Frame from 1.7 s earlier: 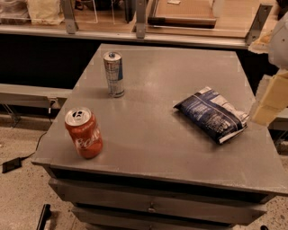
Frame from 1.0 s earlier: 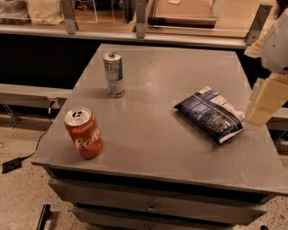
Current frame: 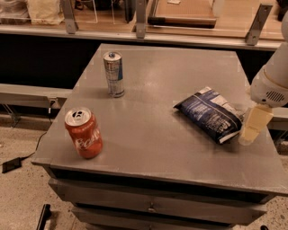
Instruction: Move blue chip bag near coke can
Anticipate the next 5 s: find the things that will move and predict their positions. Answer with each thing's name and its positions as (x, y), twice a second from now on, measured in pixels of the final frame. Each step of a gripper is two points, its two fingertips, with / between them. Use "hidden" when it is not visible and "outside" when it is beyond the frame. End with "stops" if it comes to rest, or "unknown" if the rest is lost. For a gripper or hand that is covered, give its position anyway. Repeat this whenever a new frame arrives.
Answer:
blue chip bag: (212, 115) (209, 113) (207, 111) (206, 109) (208, 108) (210, 107) (212, 106) (211, 106) (207, 107) (204, 107) (202, 108)
robot gripper with yellow fingers: (247, 91)/(244, 143) (244, 100)/(242, 135) (240, 109)/(240, 127) (239, 114)/(239, 120) (242, 109)/(242, 117) (246, 105)/(245, 113) (248, 100)/(246, 111) (248, 98)/(245, 110) (243, 102)/(240, 113) (239, 103)/(236, 114) (237, 104)/(234, 115)

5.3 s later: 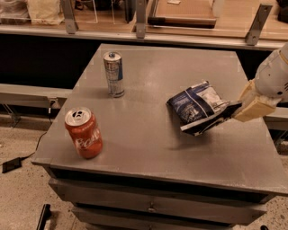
blue chip bag: (201, 108) (191, 111) (176, 114) (161, 116) (149, 116) (140, 115) (136, 115) (118, 120) (110, 122) (106, 123) (113, 137)
red coke can: (84, 133) (84, 133) (84, 133) (84, 133) (84, 133) (84, 133) (84, 133) (81, 134) (78, 134) (77, 134) (67, 134)
robot gripper with yellow fingers: (235, 104)/(232, 116) (222, 108)/(219, 121) (201, 115)/(198, 129) (180, 118)/(178, 134) (170, 110)/(168, 128) (165, 101)/(163, 120) (162, 98)/(160, 119) (144, 96)/(143, 116) (136, 95)/(136, 116) (132, 95)/(132, 116) (120, 103)/(140, 128)

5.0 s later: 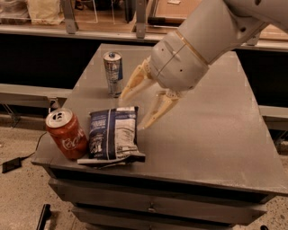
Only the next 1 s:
robot gripper with yellow fingers: (120, 103)/(140, 128) (109, 68)/(169, 146) (119, 69)/(175, 148)

